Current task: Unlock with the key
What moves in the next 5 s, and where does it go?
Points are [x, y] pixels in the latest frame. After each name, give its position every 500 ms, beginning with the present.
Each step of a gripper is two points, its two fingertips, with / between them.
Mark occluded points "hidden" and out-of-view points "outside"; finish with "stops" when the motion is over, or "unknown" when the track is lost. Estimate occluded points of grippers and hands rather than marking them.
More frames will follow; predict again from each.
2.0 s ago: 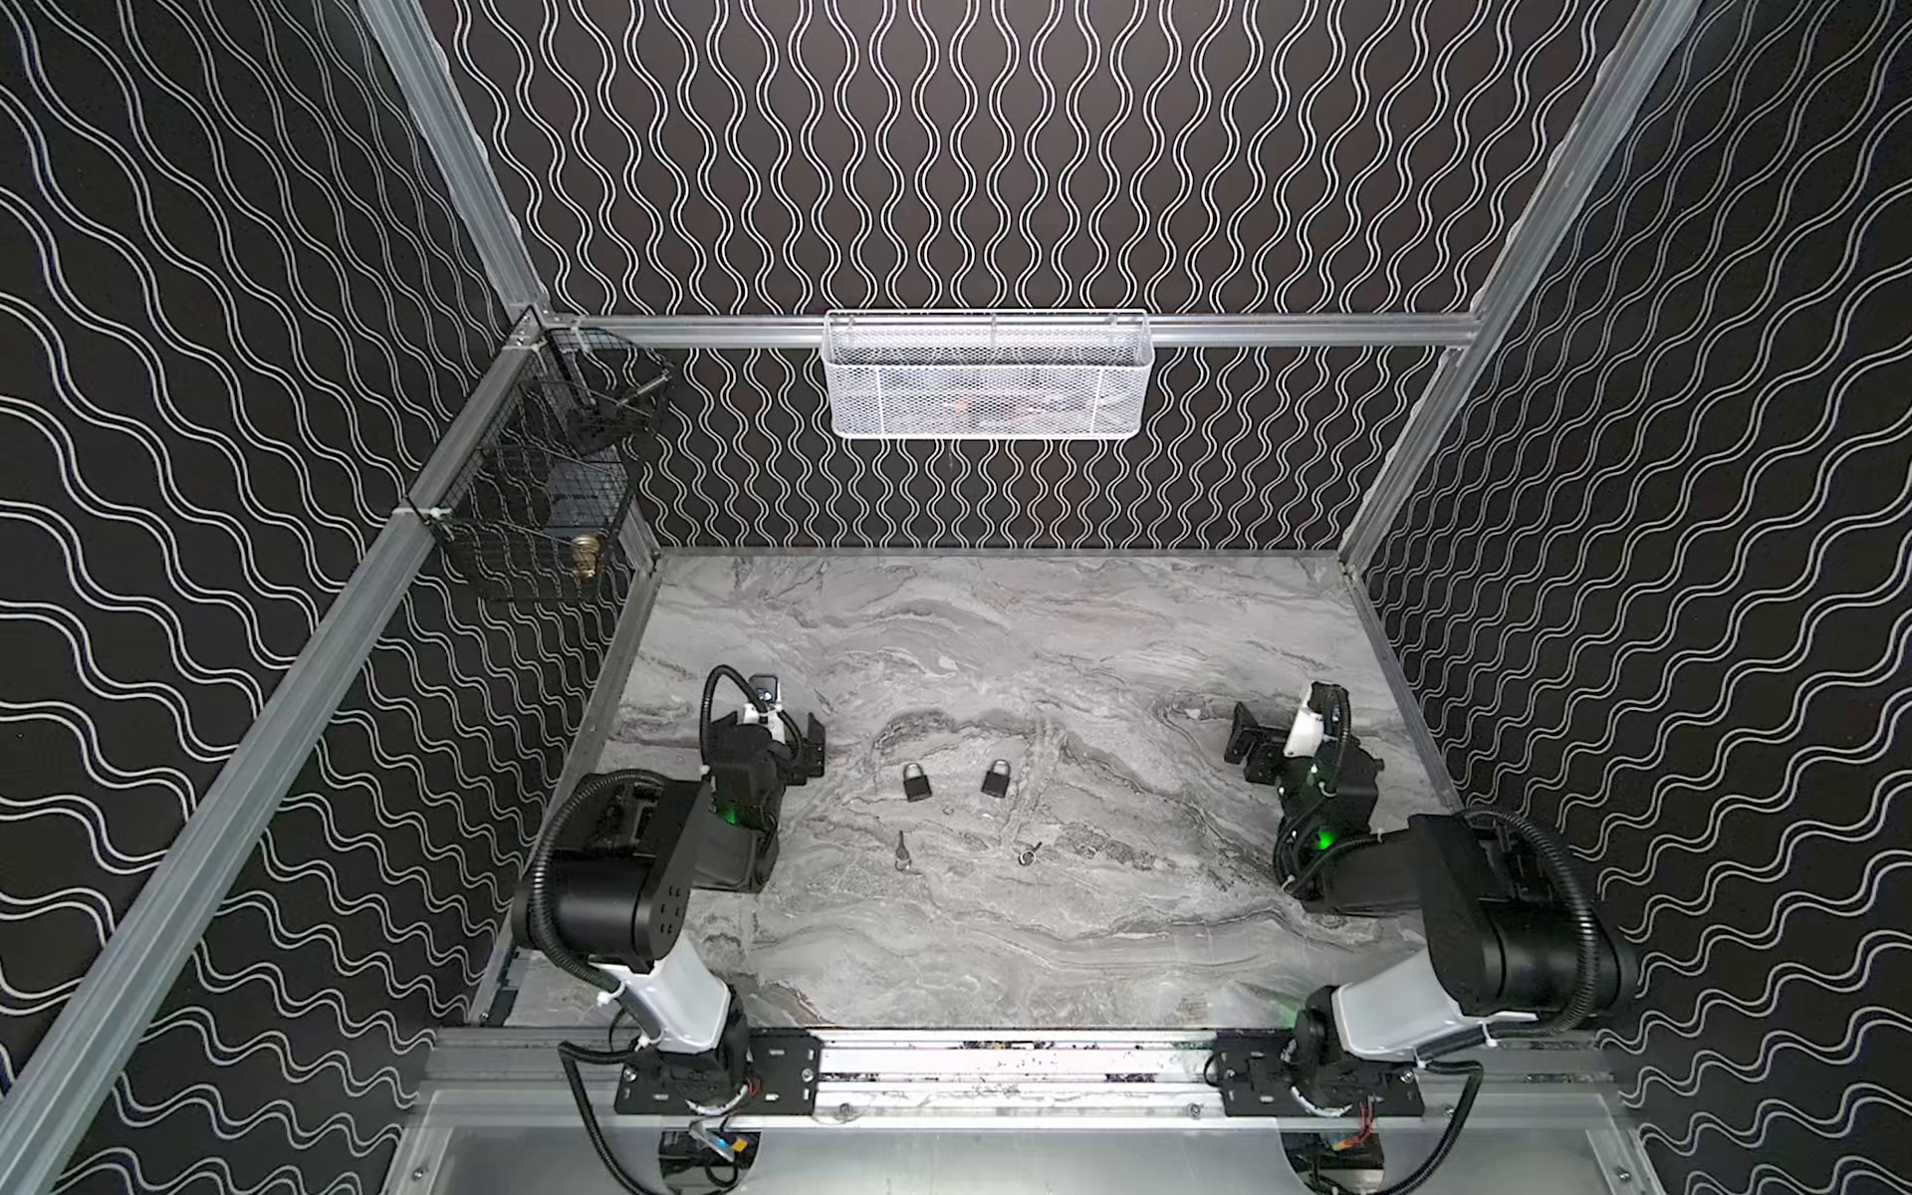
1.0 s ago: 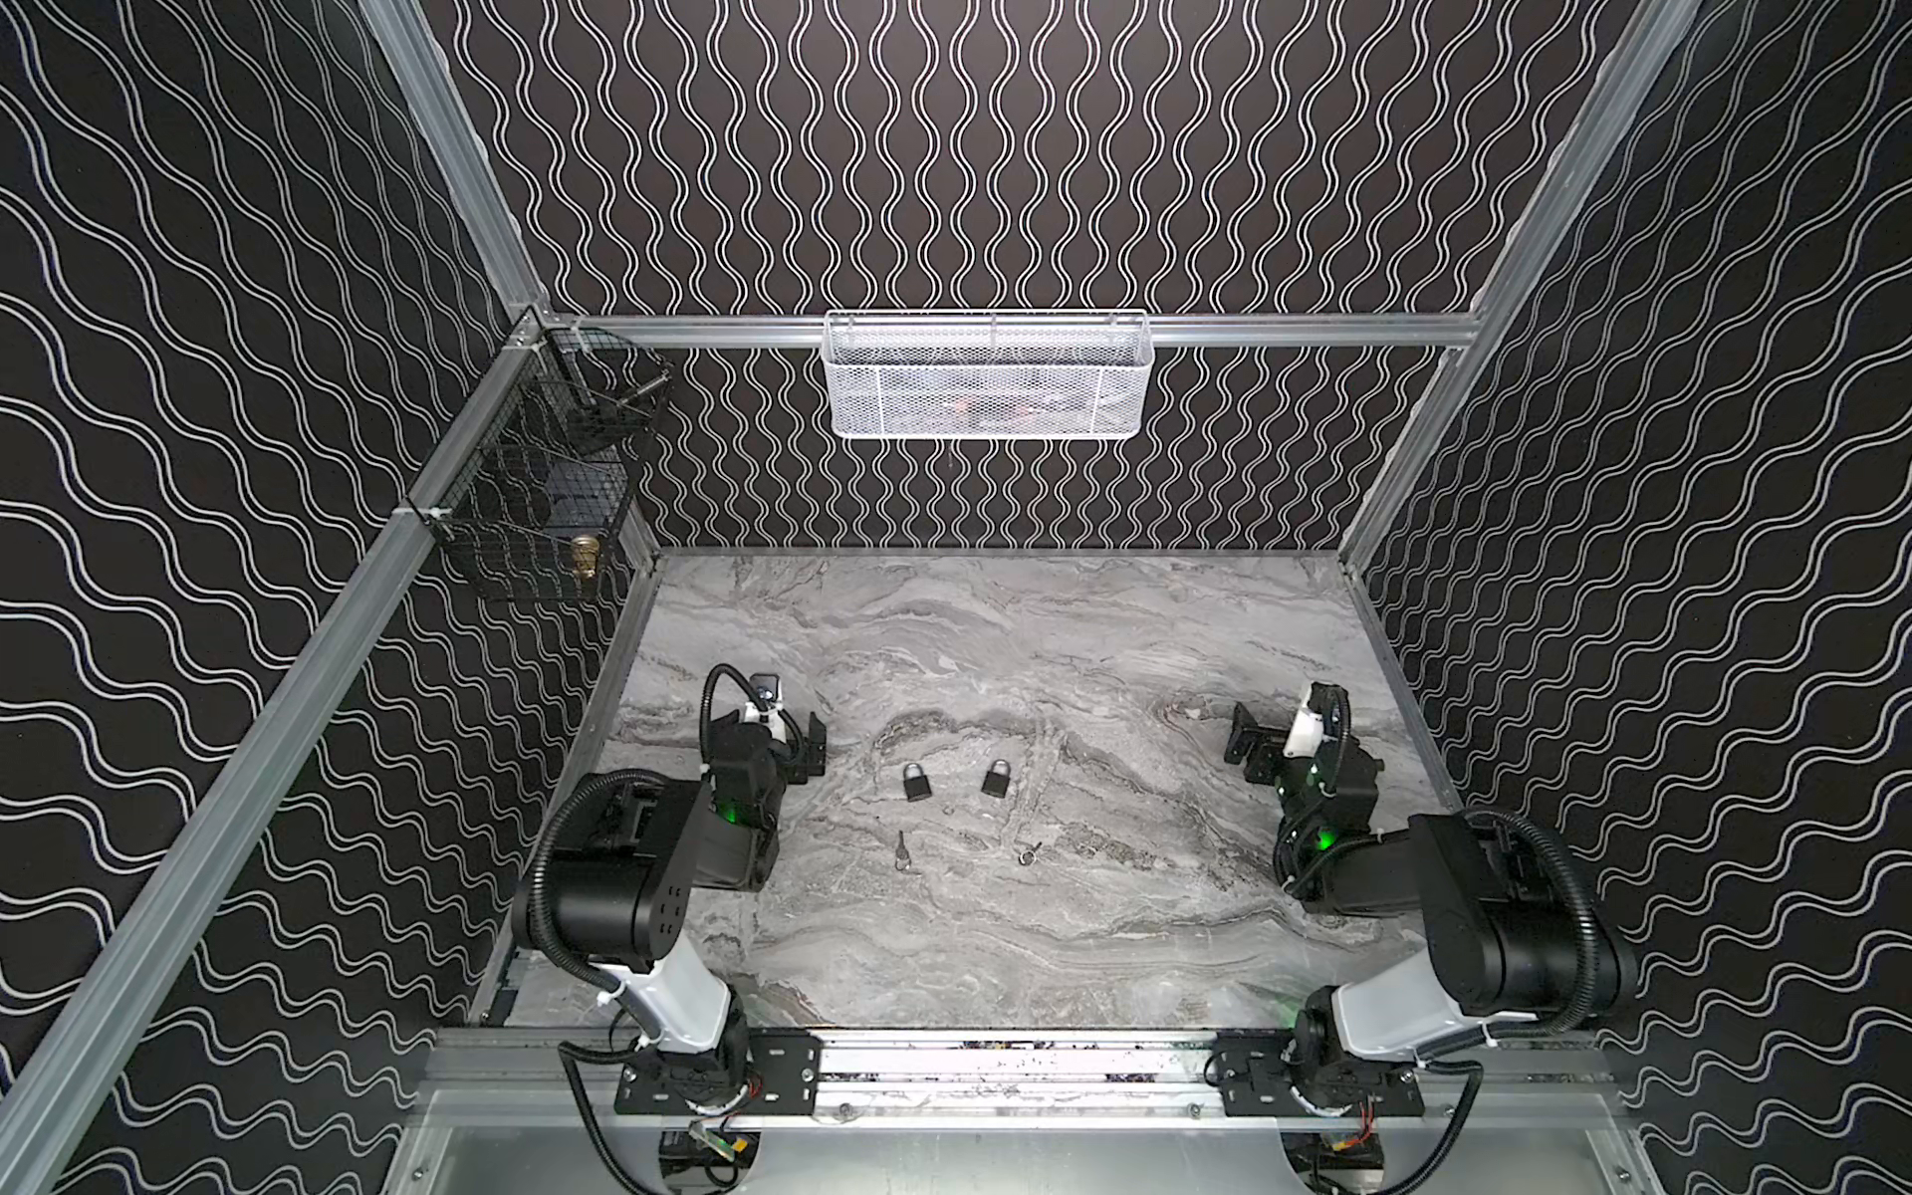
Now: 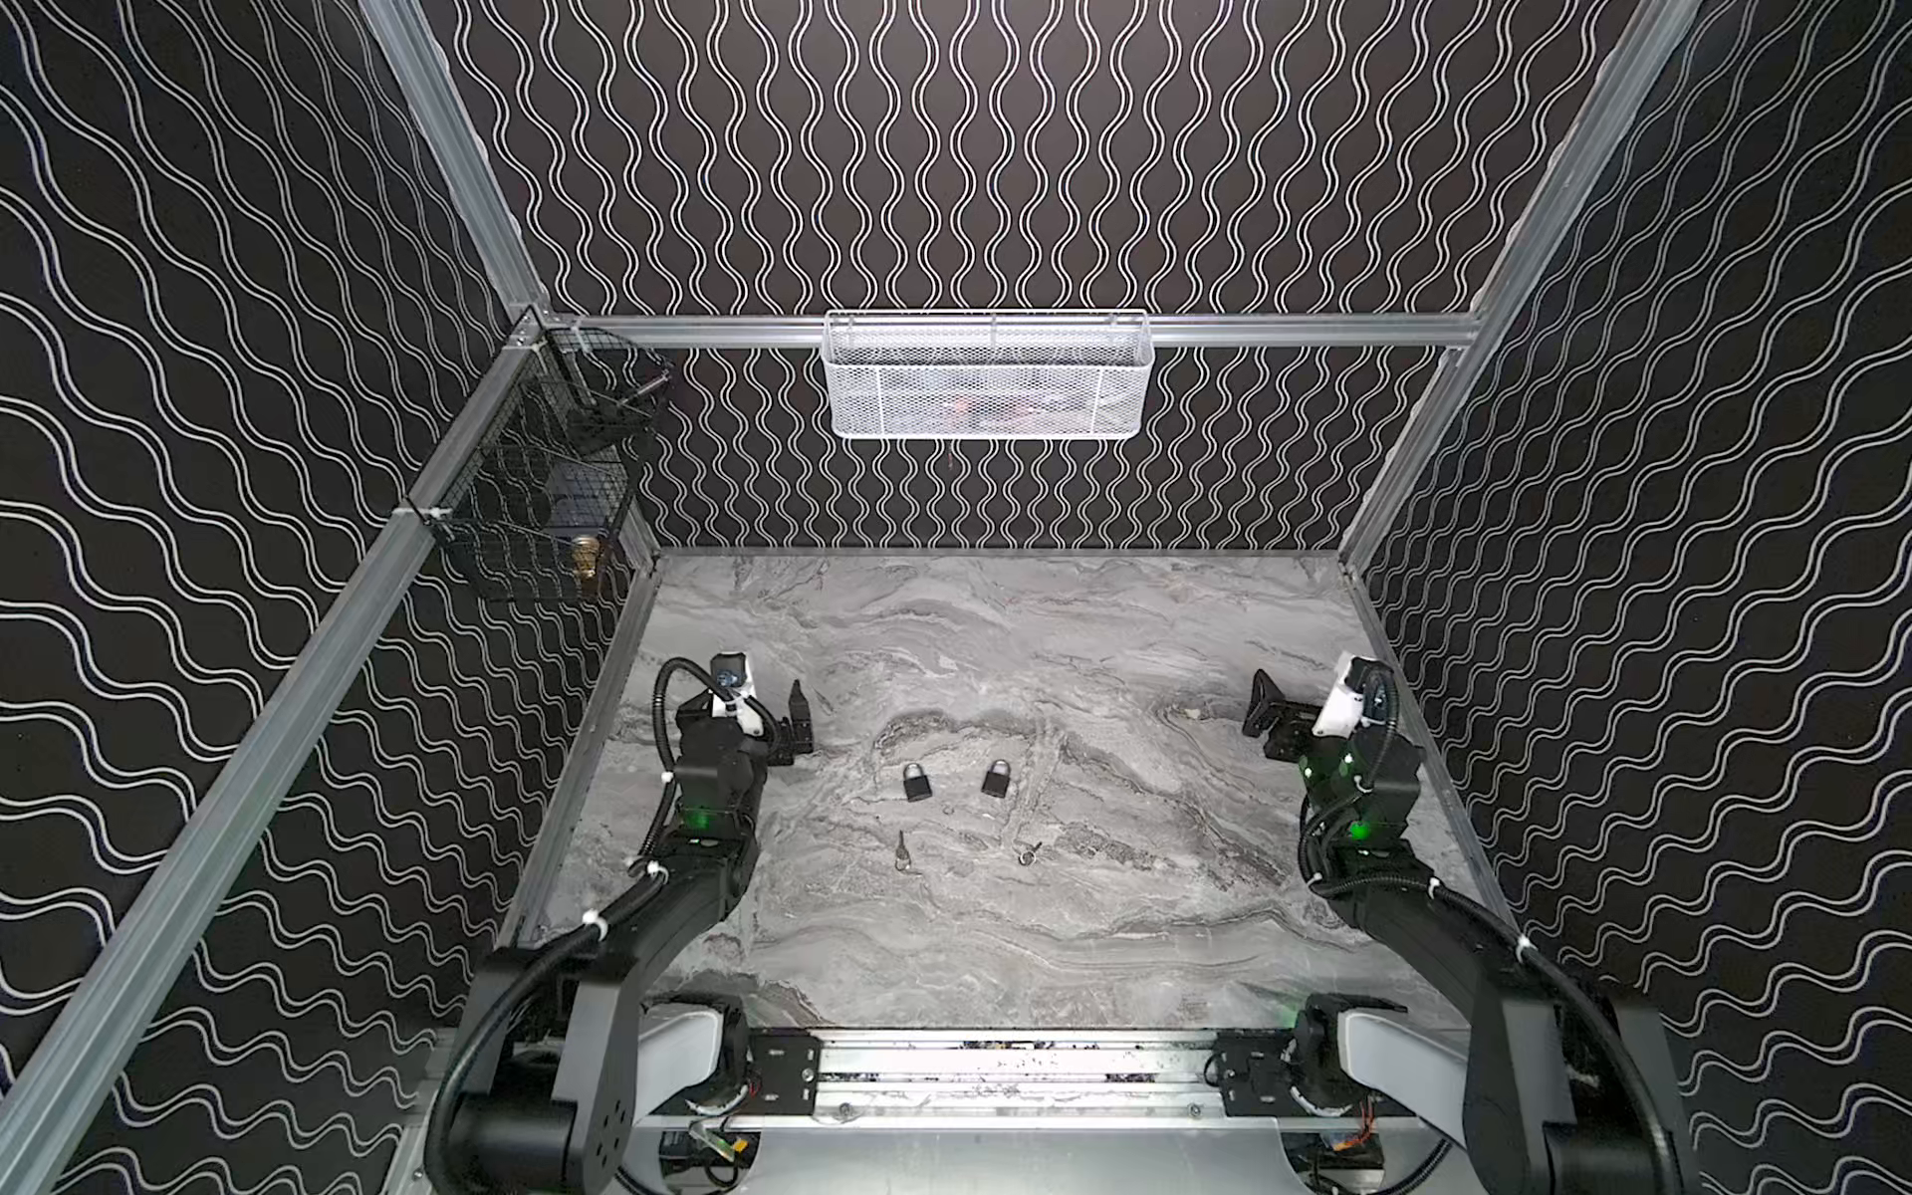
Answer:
left gripper: [756, 684]/[798, 678] [768, 699]/[795, 687] [817, 716]/[847, 718] [905, 757]/[925, 788] [902, 780]/[914, 819] [905, 786]/[914, 828] [905, 789]/[914, 831] [907, 789]/[916, 831] [912, 788]/[922, 828] [917, 783]/[929, 816] [929, 747]/[944, 762]
right gripper: [1246, 726]/[1261, 672] [1249, 729]/[1261, 687] [1177, 757]/[1173, 718] [1058, 815]/[1052, 785] [1025, 851]/[1016, 819] [1031, 873]/[1012, 840] [1028, 882]/[1007, 843] [1027, 884]/[1006, 847] [1024, 883]/[1004, 849] [1019, 875]/[1007, 854] [1022, 851]/[1013, 839]

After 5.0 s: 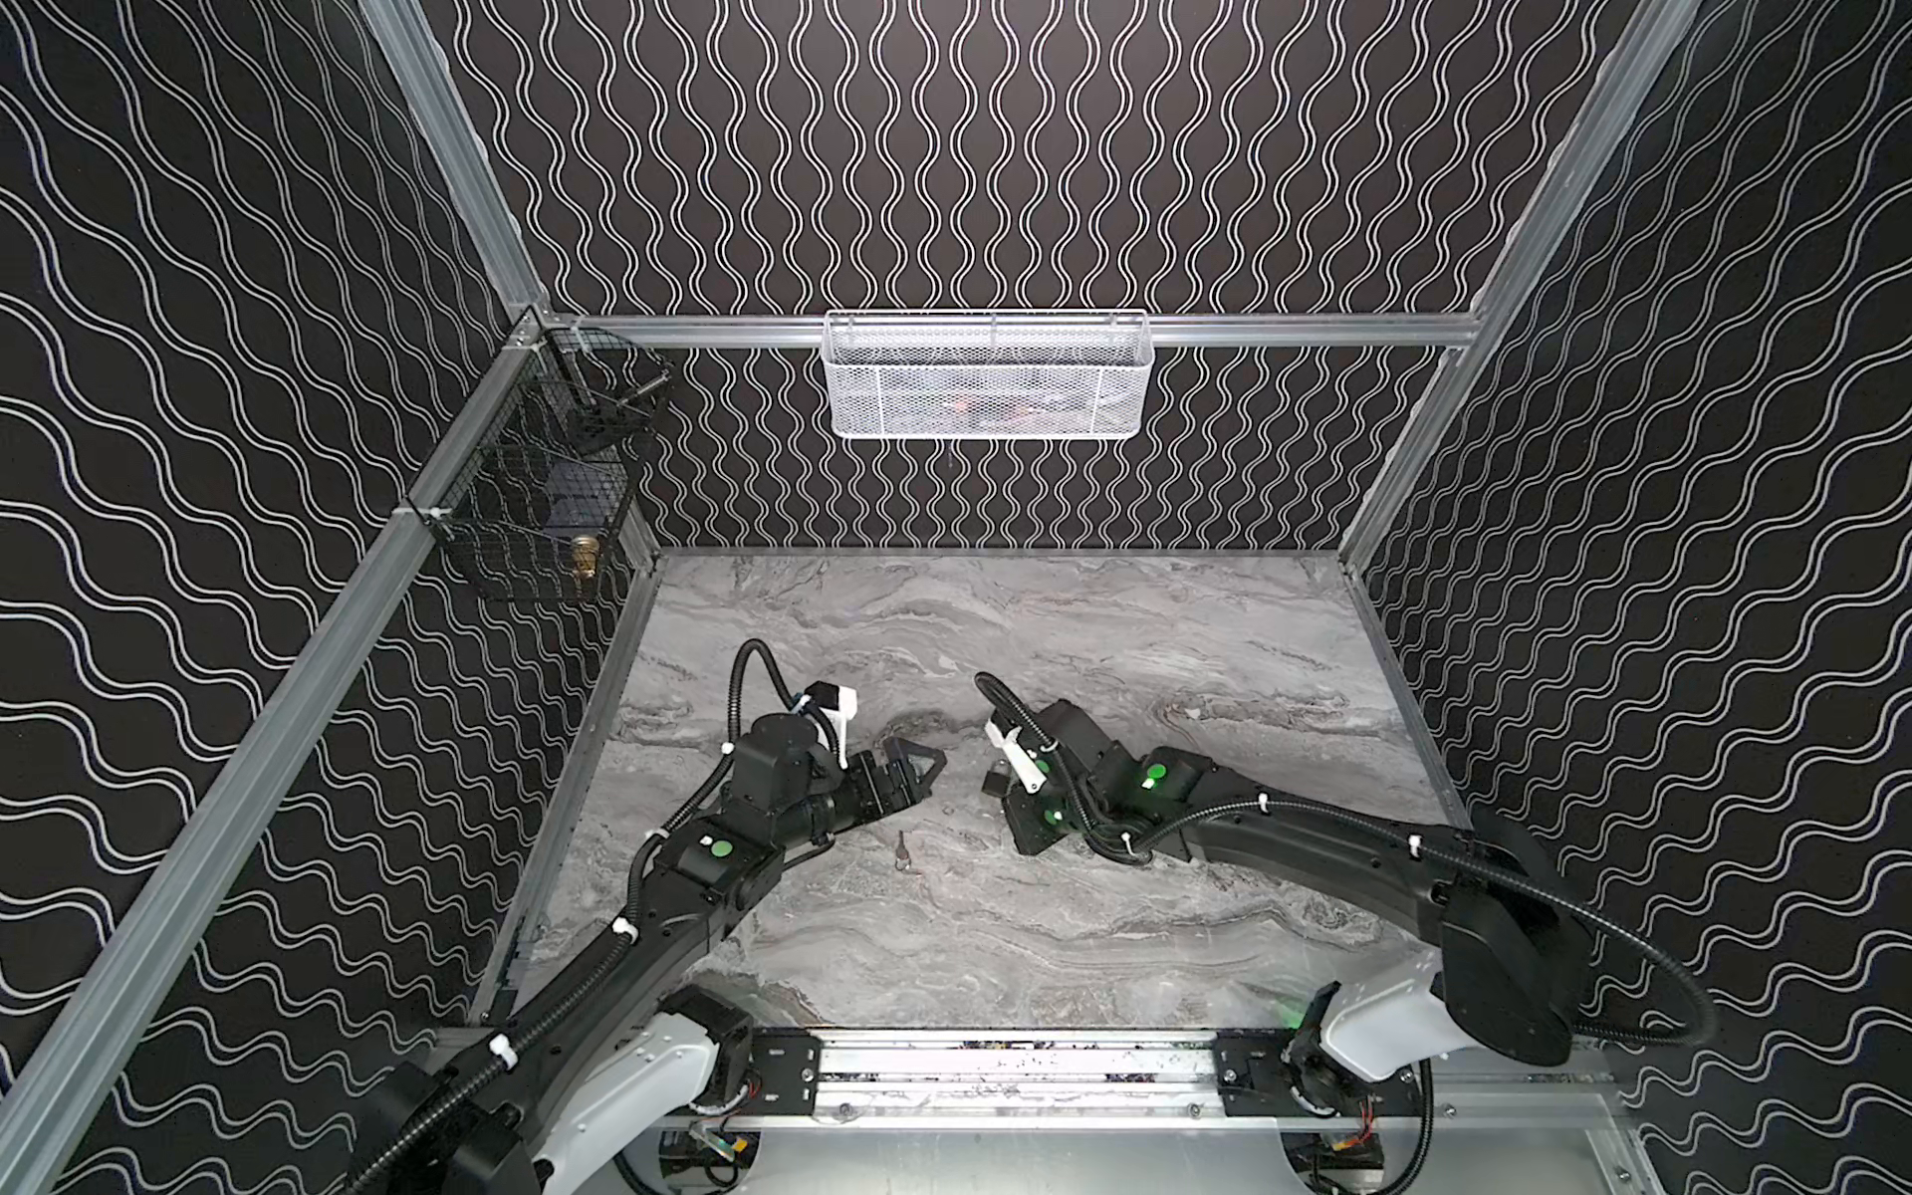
small key with ring: hidden [989, 789] [955, 754] [928, 748] [921, 749] [920, 750] [921, 747] [923, 739] [933, 721] [945, 709] [950, 705]
left gripper: [929, 747]/[944, 762] [929, 714]/[941, 726] [930, 705]/[935, 730] [932, 705]/[928, 764] [927, 710]/[919, 766] [924, 718]/[917, 748] [922, 725]/[922, 737] [925, 716]/[925, 728] [936, 690]/[938, 702] [948, 677]/[951, 689] [955, 674]/[958, 686]
right gripper: [1022, 851]/[1013, 839] [995, 792]/[989, 780] [956, 760]/[951, 748] [926, 754]/[923, 745] [920, 755]/[917, 746] [920, 756]/[920, 747] [922, 760]/[931, 743] [925, 764]/[947, 741] [957, 765]/[964, 748] [955, 744]/[966, 725] [949, 731]/[955, 714]

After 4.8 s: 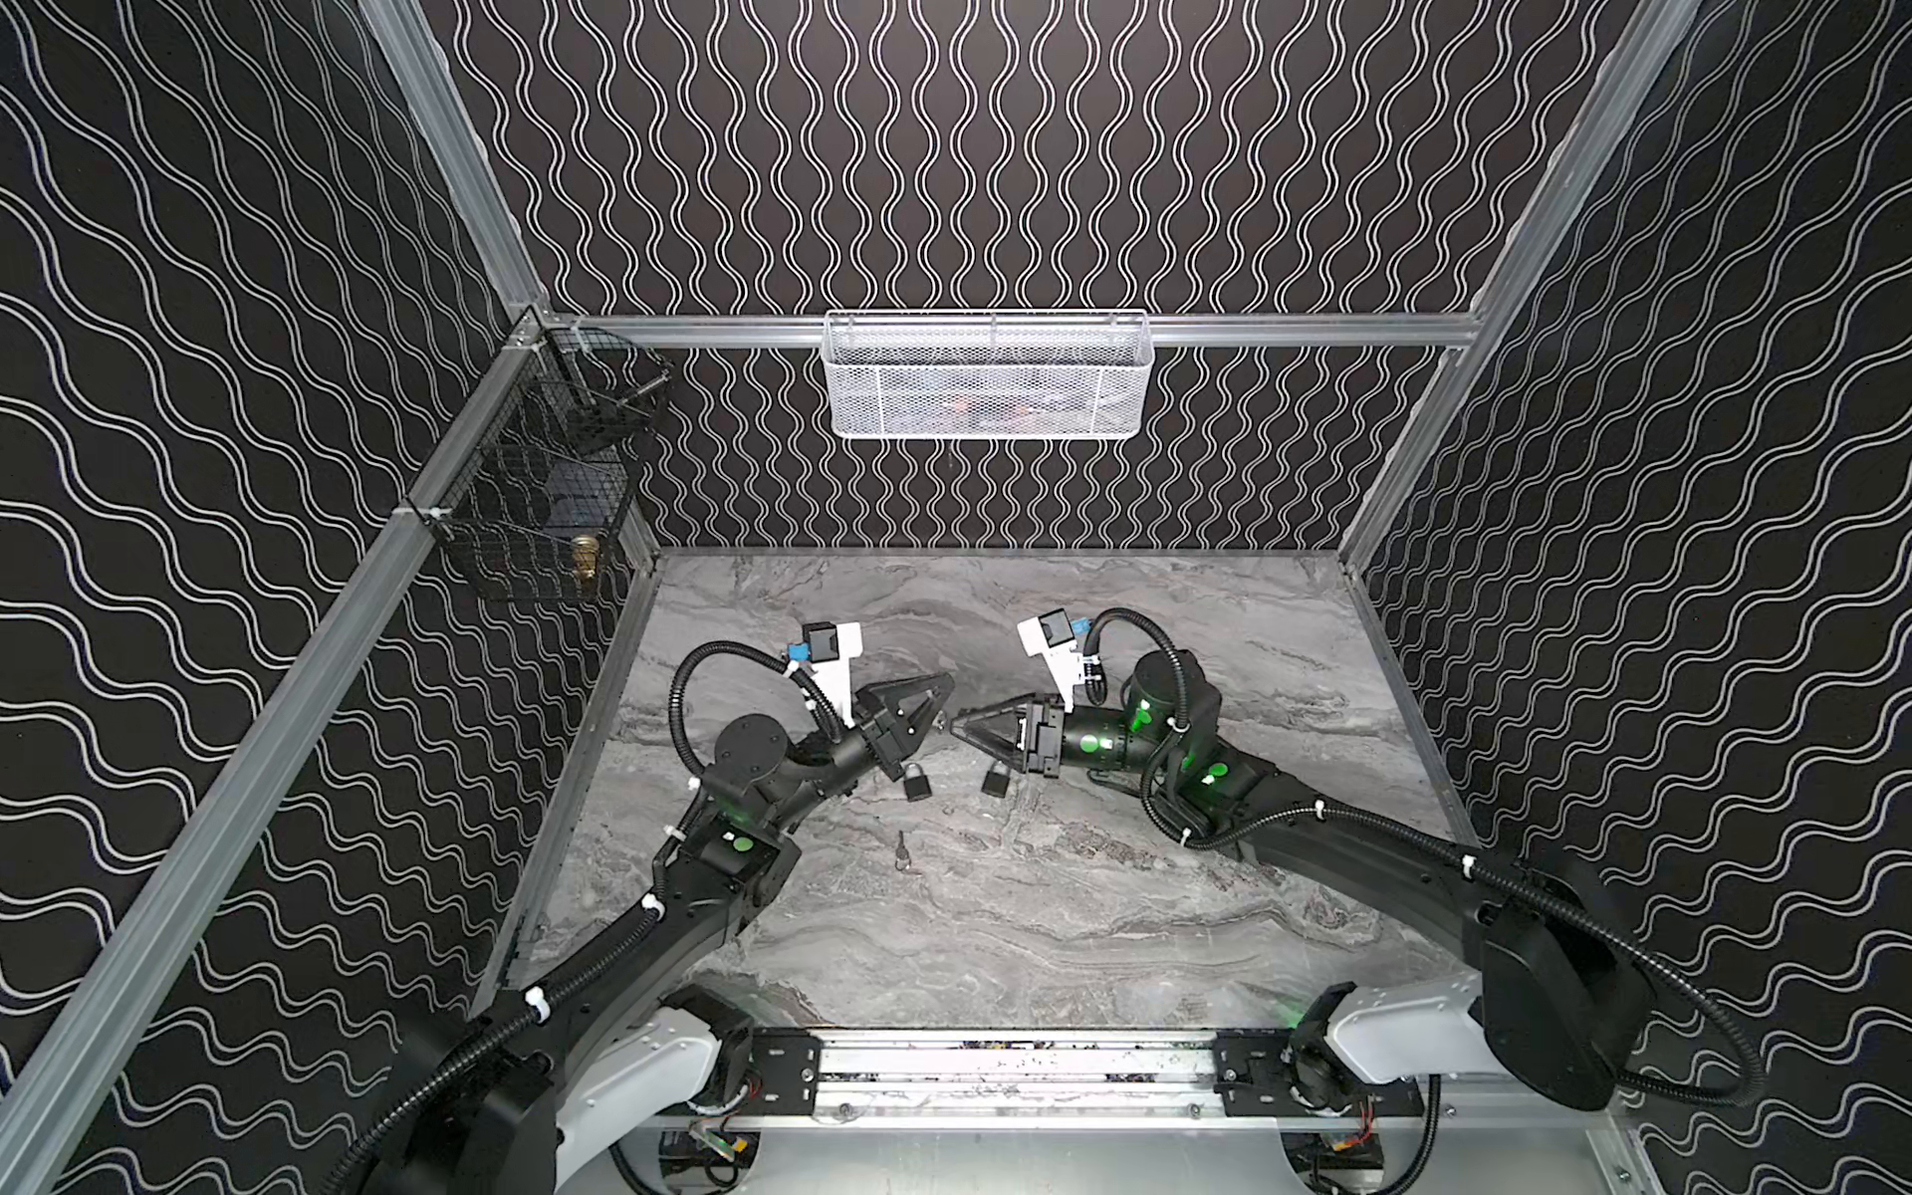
small key with ring: [950, 705] [950, 705] [950, 705] [950, 705] [957, 698] [995, 715] [1040, 774] [1065, 808] stops
left gripper: [953, 675]/[956, 687] [958, 673]/[961, 685] [959, 667]/[962, 679] [959, 666]/[962, 678] [964, 661]/[967, 673] [967, 653]/[970, 665] [980, 705]/[989, 723] [984, 758]/[1010, 772] [973, 783]/[1028, 795] stops
right gripper: [953, 732]/[959, 714] [943, 729]/[949, 714] [939, 727]/[942, 716] [940, 724]/[944, 715] [948, 718]/[949, 709] [991, 736]/[991, 727] [1037, 792]/[1040, 783] [1064, 824]/[1065, 815] stops

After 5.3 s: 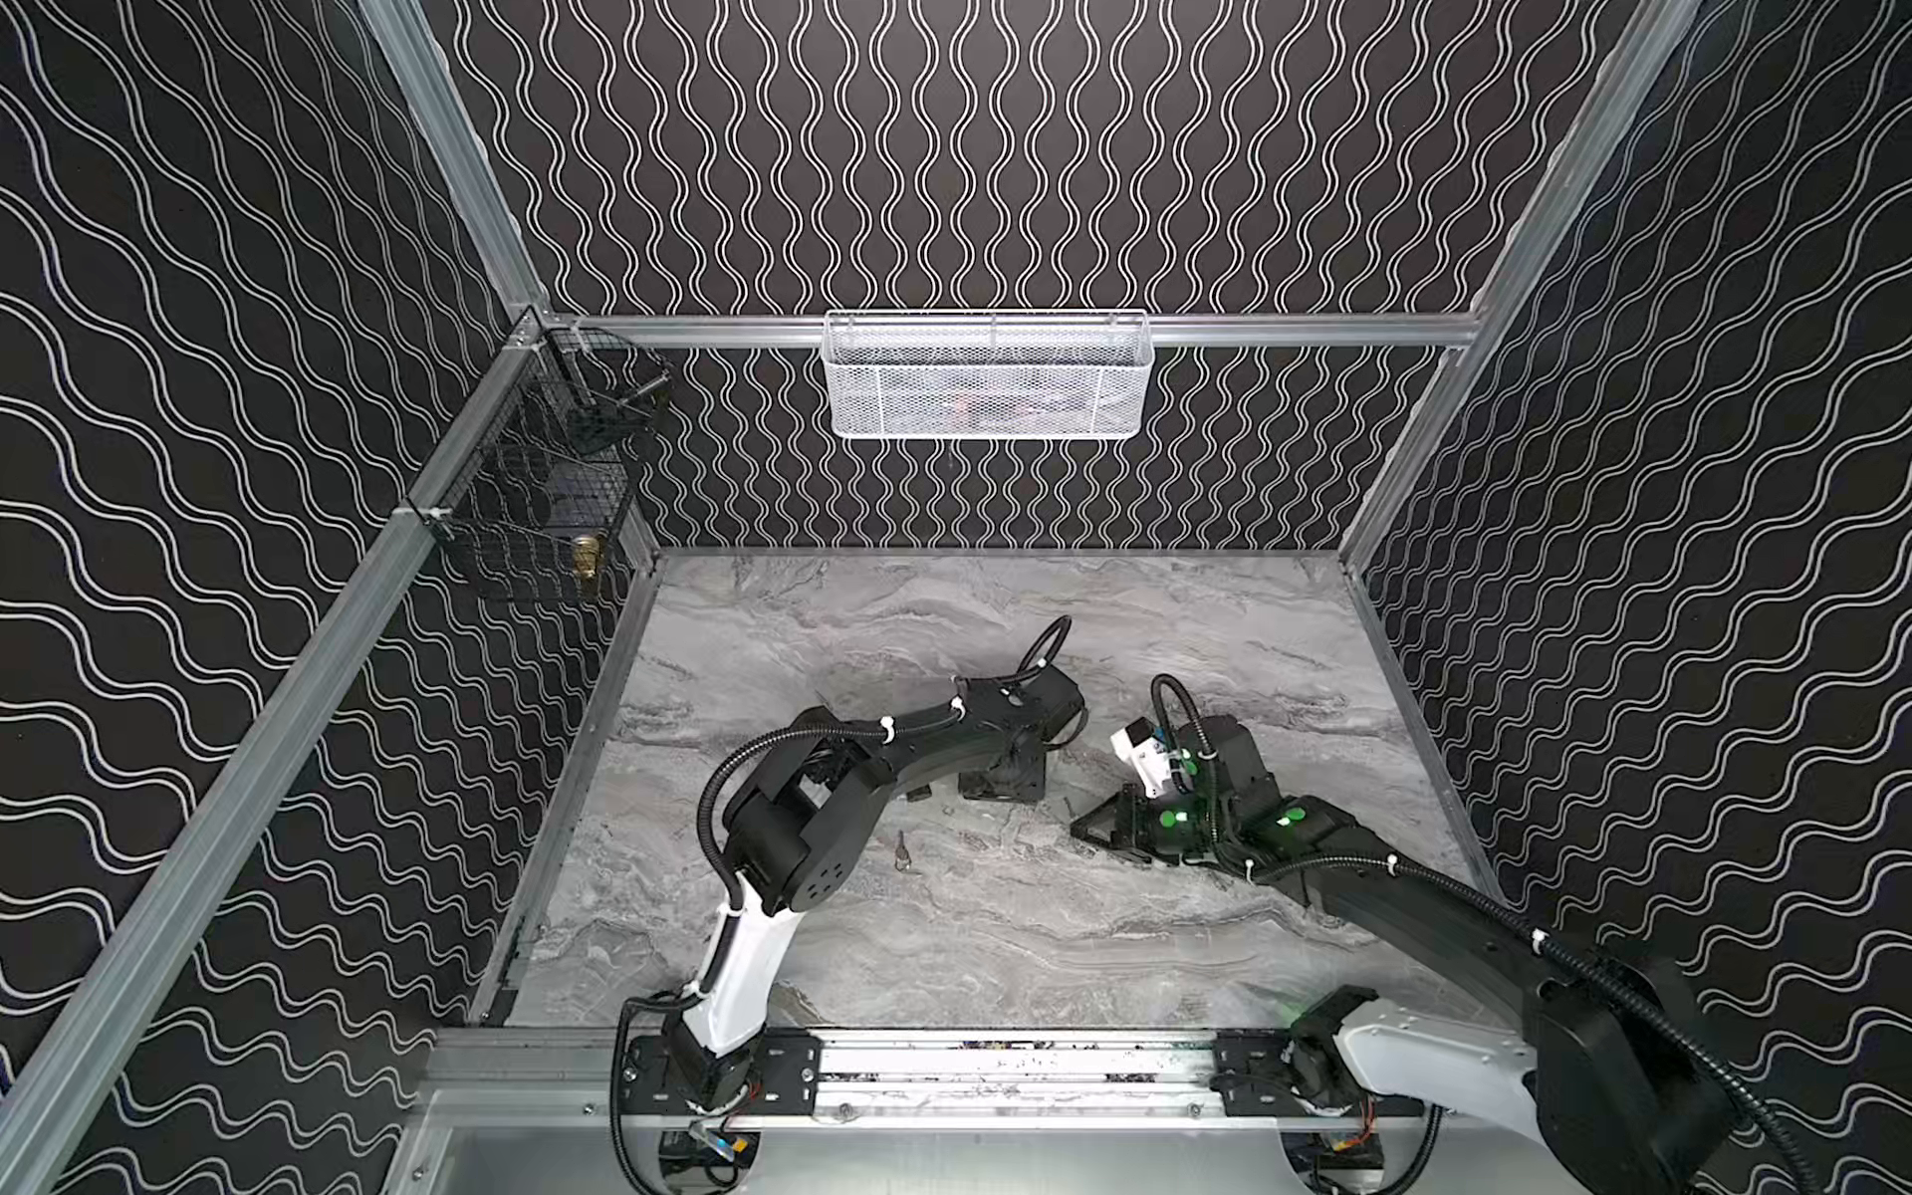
small key with ring: [1067, 819] [1067, 817] [1067, 815] [1067, 810] [1066, 818] [1034, 826] [992, 797] [986, 788] stops
left gripper: [965, 792]/[1034, 801] [967, 792]/[1032, 801] [969, 792]/[1029, 800] [975, 791]/[1014, 797] [982, 787]/[1007, 793] [993, 773]/[1007, 780] [983, 771]/[995, 780] stops
right gripper: [1070, 834]/[1070, 825] [1070, 832]/[1070, 823] [1069, 830]/[1069, 821] [1067, 825]/[1067, 816] [1069, 833]/[1069, 824] [1034, 841]/[1034, 832] [992, 812]/[992, 803] [986, 802]/[986, 793] stops

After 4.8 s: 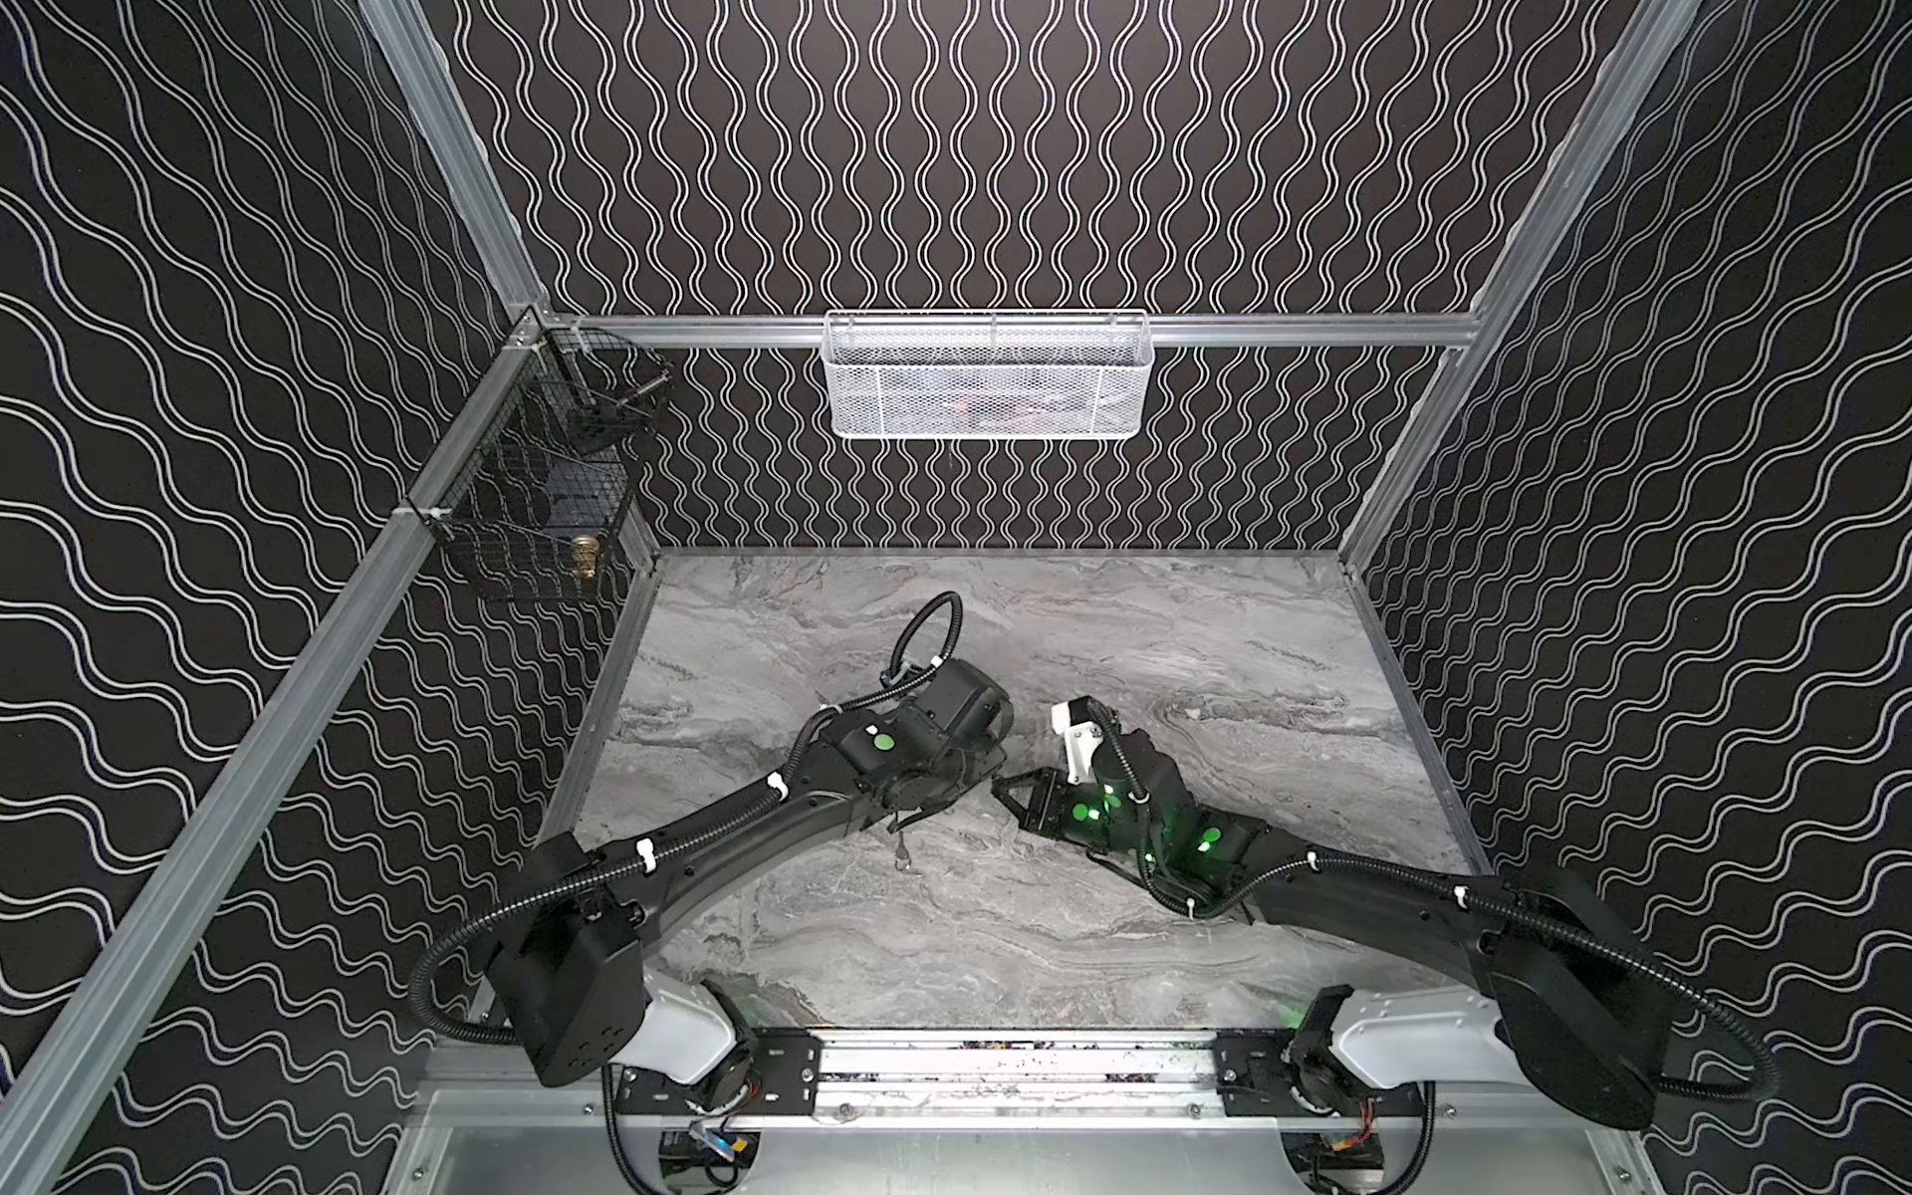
small key with ring: [989, 780] [986, 777] [989, 769] [992, 765] [992, 762] [997, 755] [1000, 746] stops
right gripper: [992, 792]/[992, 783] [989, 789]/[989, 780] [992, 781]/[992, 772] [994, 775]/[994, 766] [995, 771]/[995, 762] [1000, 766]/[1000, 757] [1003, 753]/[1006, 744] stops

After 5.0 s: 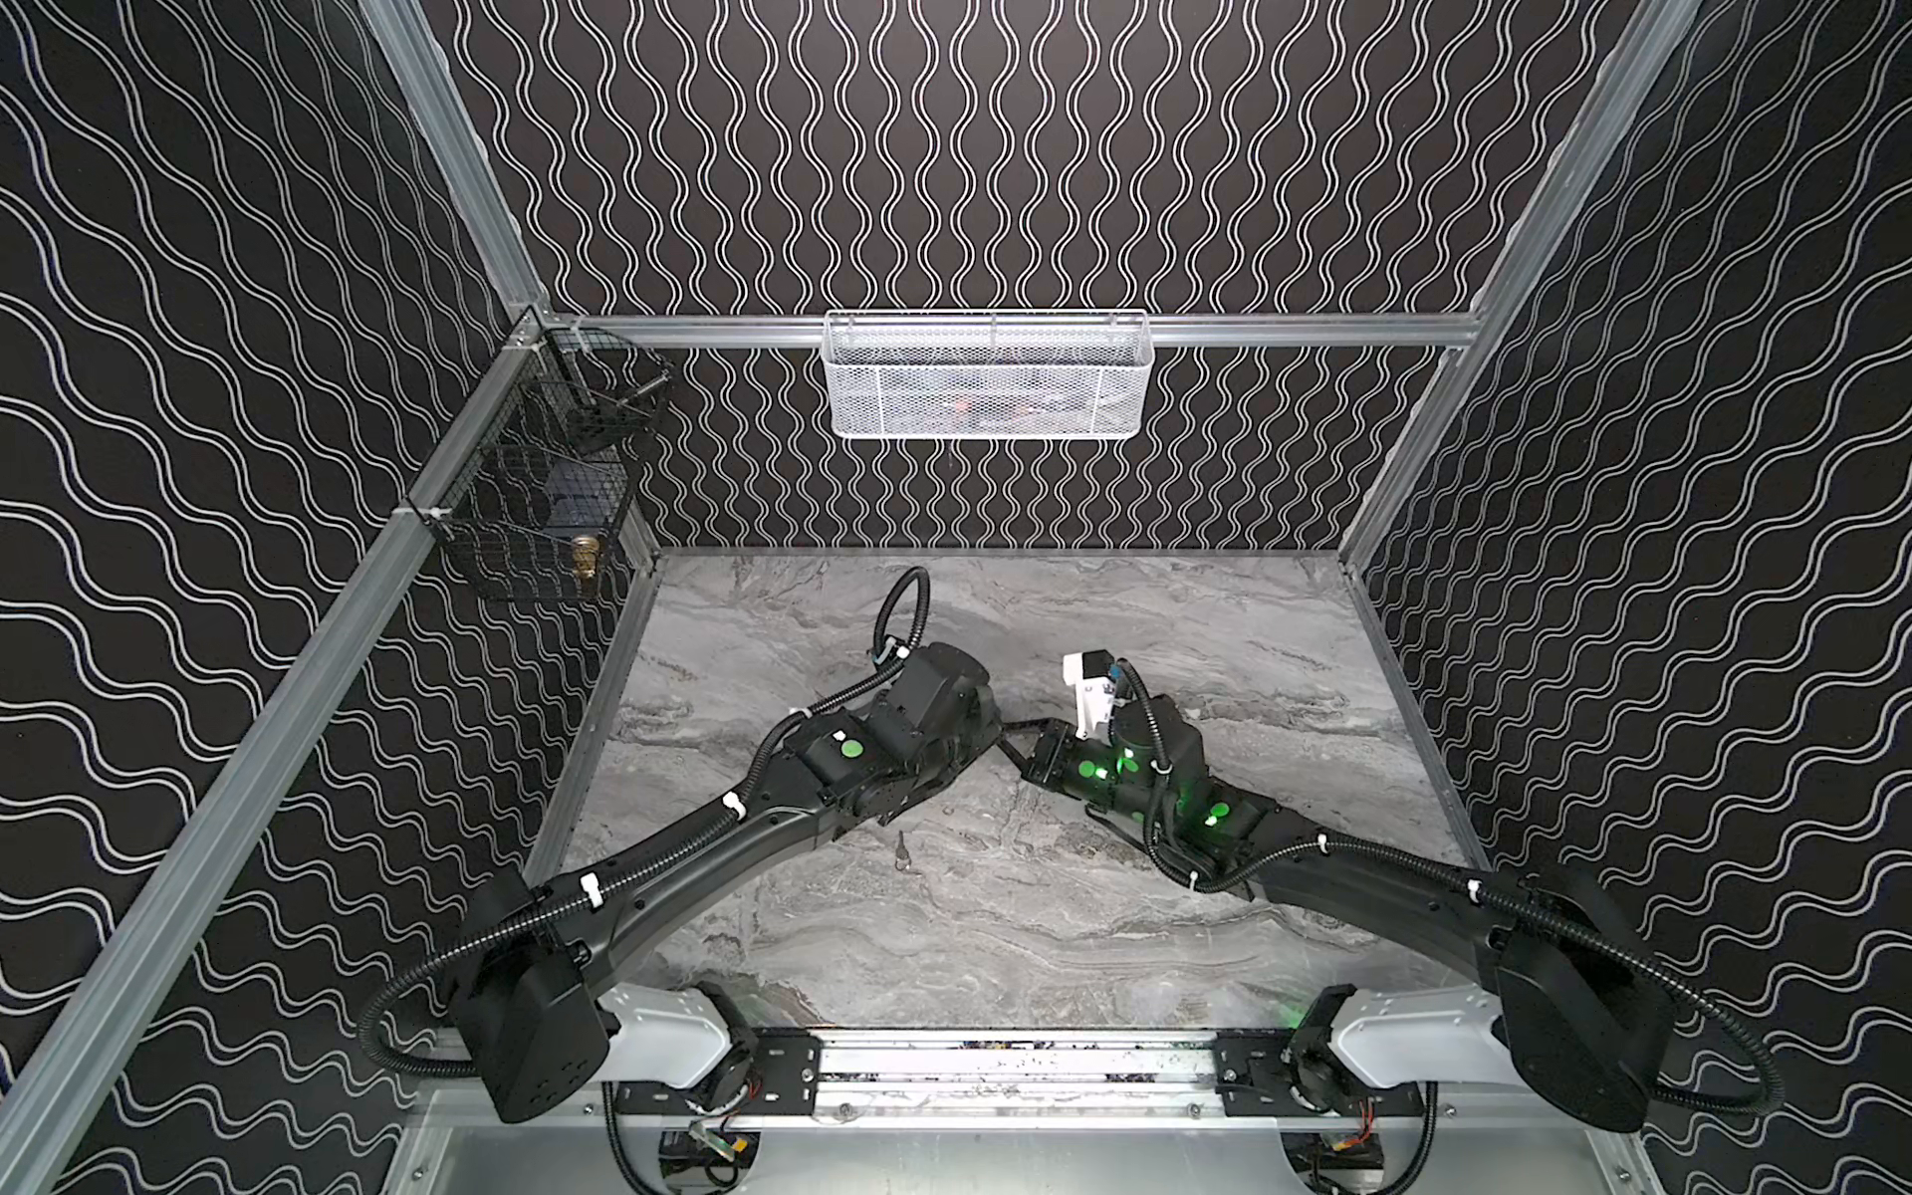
left gripper: [980, 729]/[989, 741] [977, 732]/[986, 747] [977, 732]/[986, 747] [980, 732]/[986, 747] [983, 732]/[989, 747] [991, 724]/[997, 739] [1000, 720]/[1006, 735] [945, 773]/[956, 788] [949, 769]/[962, 781] [957, 761]/[972, 770] [957, 759]/[972, 768]
right gripper: [998, 741]/[1001, 732] [995, 747]/[998, 738] [995, 747]/[998, 738] [998, 747]/[1001, 738] [1001, 750]/[1004, 741] [1006, 739]/[1009, 730] [1018, 735]/[1021, 726] [1033, 707]/[1036, 698] [1013, 713]/[1016, 704] [990, 721]/[993, 712] [978, 731]/[979, 721]

